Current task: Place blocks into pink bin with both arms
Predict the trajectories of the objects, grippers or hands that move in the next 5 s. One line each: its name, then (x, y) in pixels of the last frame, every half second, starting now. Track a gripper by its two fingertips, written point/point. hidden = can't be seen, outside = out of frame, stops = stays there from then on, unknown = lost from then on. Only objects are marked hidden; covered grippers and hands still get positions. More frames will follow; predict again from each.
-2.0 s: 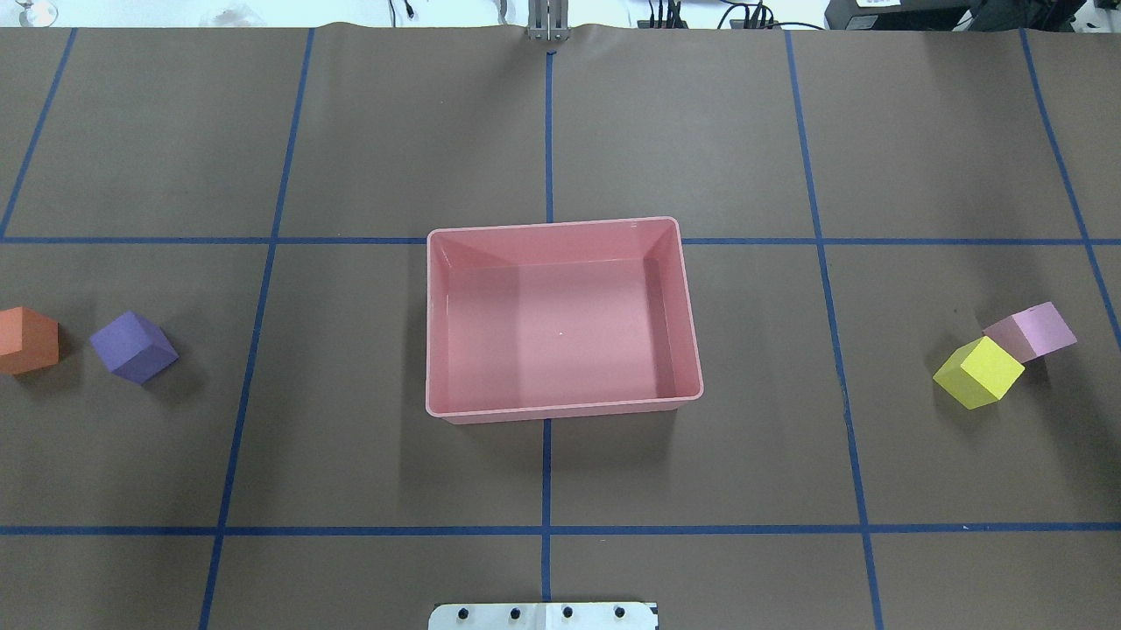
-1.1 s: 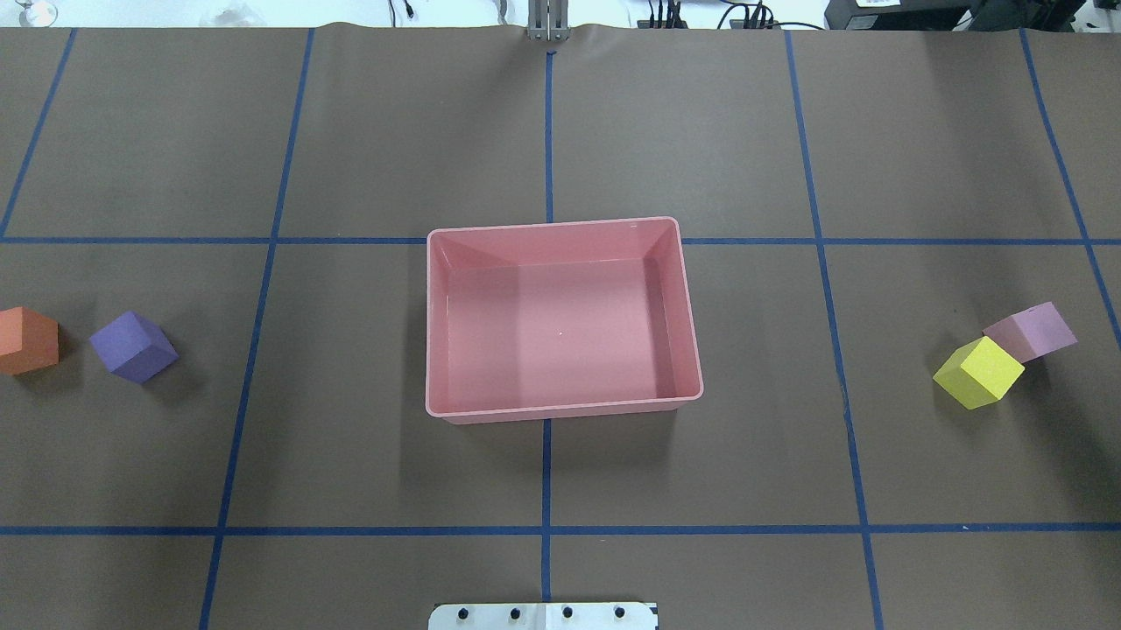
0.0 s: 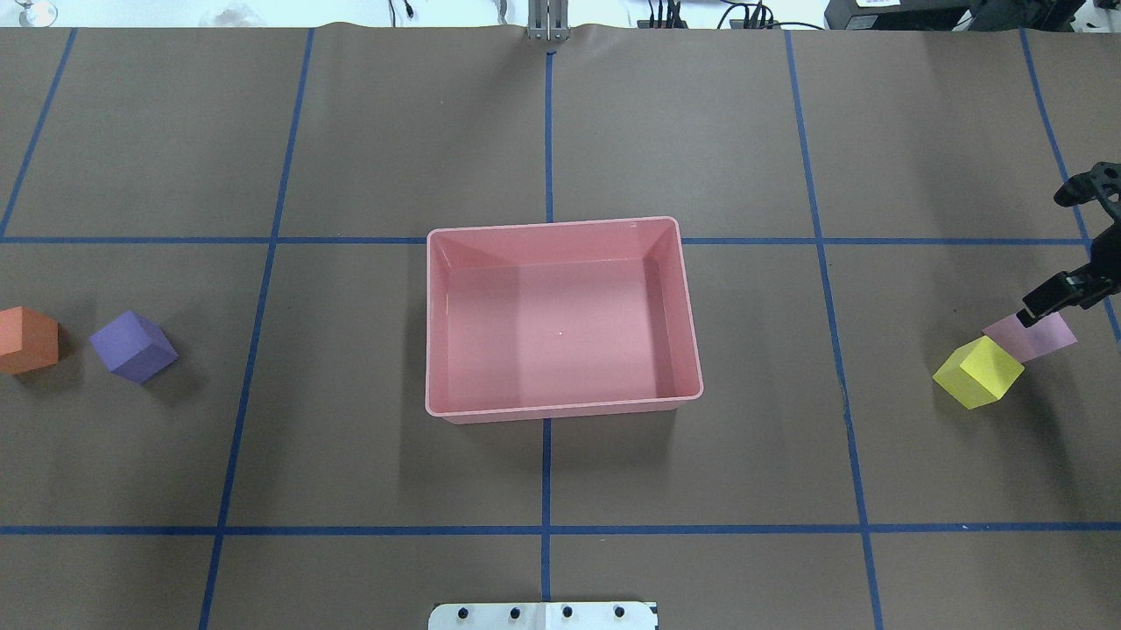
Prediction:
pink block: (1032, 333) (1032, 333) (1026, 333) (932, 301) (820, 263) (713, 236) (638, 293) (614, 319) (592, 312) stops
robot's left gripper: outside outside outside outside outside (7, 284)/(78, 266) (52, 305)/(123, 284) (65, 334)/(136, 313) (90, 348)/(159, 323) (91, 359)/(160, 334) (120, 358)/(167, 341)
robot's right gripper: (1024, 322)/(1077, 305) (1007, 337)/(1061, 322) (1004, 345)/(1044, 332) (1006, 286)/(1042, 275) (889, 199)/(931, 200) (683, 227)/(729, 239) (602, 287)/(648, 299) (589, 315)/(635, 326) (574, 313)/(642, 328) (573, 308)/(641, 324) (626, 265)/(693, 286)

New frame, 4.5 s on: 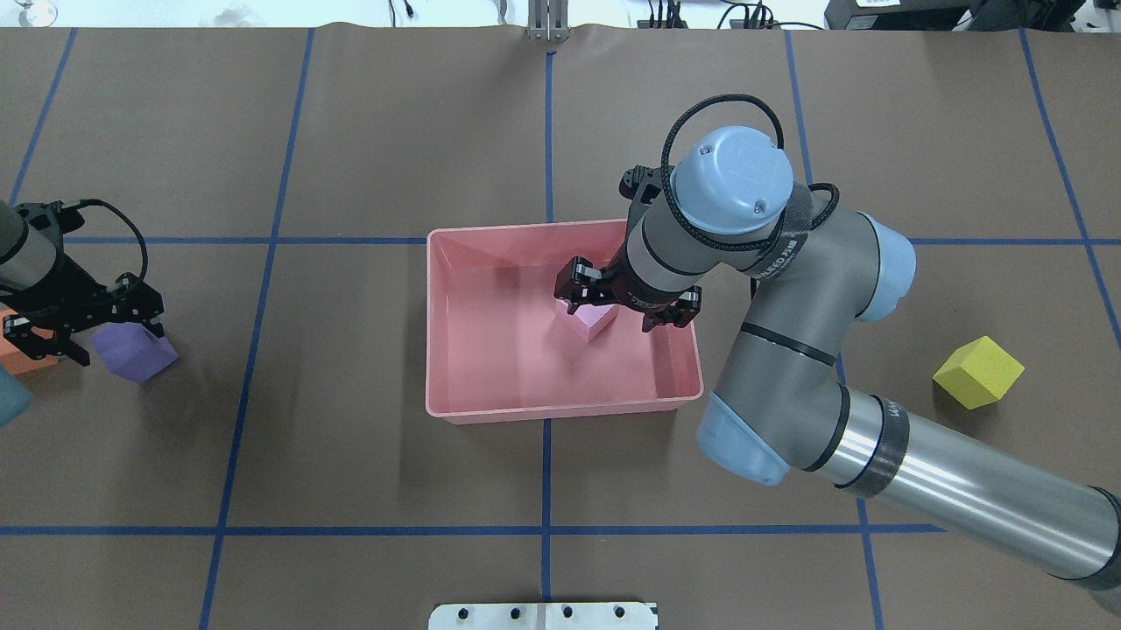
purple block: (133, 347) (143, 345) (207, 319) (382, 271) (485, 315) (503, 334) (504, 345) (503, 356) stops
yellow block: (977, 373) (977, 373) (977, 373) (977, 373) (977, 373) (977, 373) (977, 373) (977, 373) (979, 385) (979, 387) (910, 321)
robot's left gripper: (91, 358)/(160, 333) (117, 359)/(164, 341) (225, 303)/(266, 278) (378, 260)/(419, 232) (469, 328)/(508, 305) (485, 348)/(521, 325) (495, 346)/(530, 323) (490, 346)/(538, 315) (486, 347)/(546, 308) (487, 346)/(547, 307) (395, 338)/(464, 303)
robot's right gripper: (573, 309)/(641, 324) (617, 269)/(684, 289) (804, 217)/(870, 242) (944, 250)/(1011, 267) (988, 291)/(1056, 307) (980, 330)/(1048, 350) (982, 344)/(1050, 374) (968, 350)/(1033, 384) (962, 368)/(1027, 400) (965, 376)/(1005, 395) (927, 303)/(964, 326)

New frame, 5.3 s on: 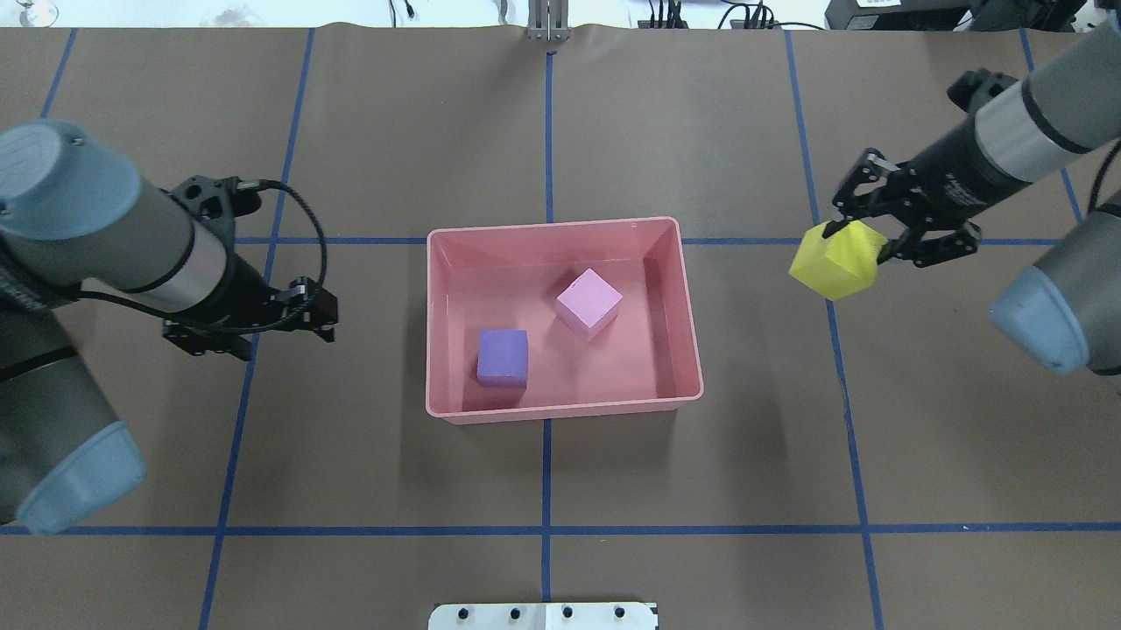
yellow block: (837, 259) (664, 303) (630, 336) (618, 377) (637, 377) stops
orange block: (25, 341) (25, 341) (25, 341) (25, 341) (25, 341) (25, 341) (25, 341) (25, 341) (25, 341) (34, 339) (187, 296)
robot's left gripper: (263, 350)/(338, 332) (101, 329)/(179, 333) (36, 301)/(113, 302) outside/(61, 295) outside/(45, 299) outside/(38, 306) outside/(27, 316) outside/(29, 316) outside/(34, 323) outside/(42, 327) (116, 282)/(151, 261)
robot's right gripper: (830, 241)/(867, 267) (638, 287)/(676, 313) (593, 337)/(631, 359) (602, 361)/(640, 381) (596, 345)/(660, 379) (594, 339)/(659, 374) (597, 335)/(662, 371) (601, 326)/(666, 363) (618, 295)/(683, 335) (655, 243)/(720, 290) (731, 218)/(797, 266)

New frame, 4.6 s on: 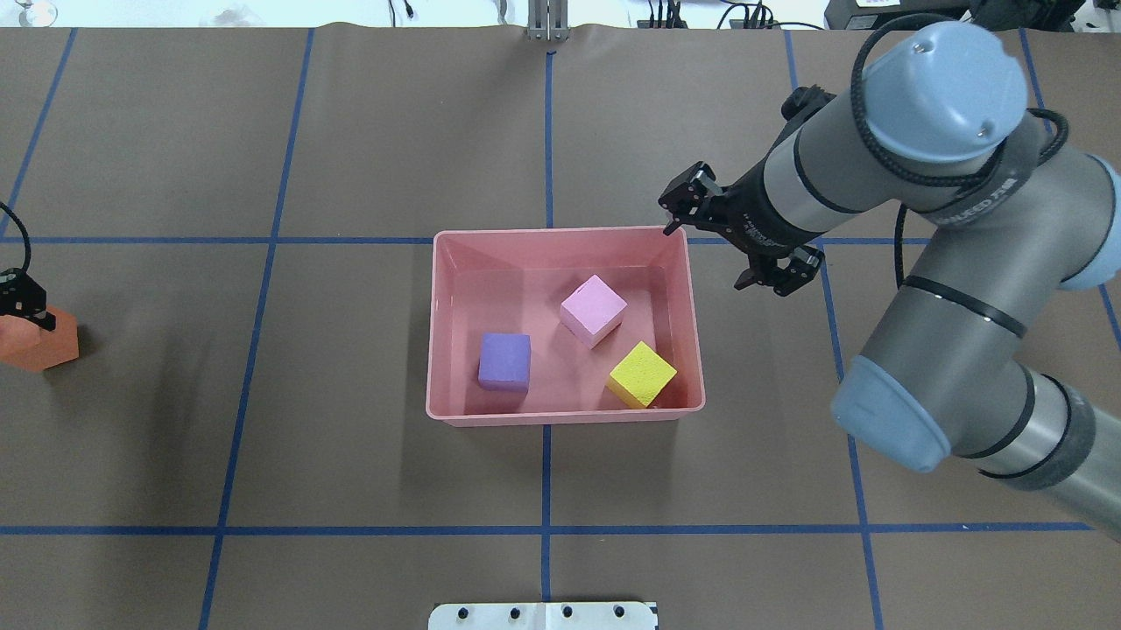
orange block: (37, 338) (228, 285) (428, 272) (545, 328) (565, 371) (564, 387) stops
robot's left gripper: (12, 336)/(54, 323) (155, 264)/(189, 240) (421, 280)/(454, 250) (539, 345)/(572, 318) (532, 366)/(585, 324) (438, 281)/(496, 231) (143, 248)/(203, 218) outside outside outside outside
robot's right gripper: (671, 232)/(736, 281) (744, 223)/(811, 269) (801, 237)/(871, 270) (815, 242)/(886, 272) (816, 243)/(886, 273) (866, 234)/(939, 261) (1021, 220)/(1094, 239) outside outside outside outside

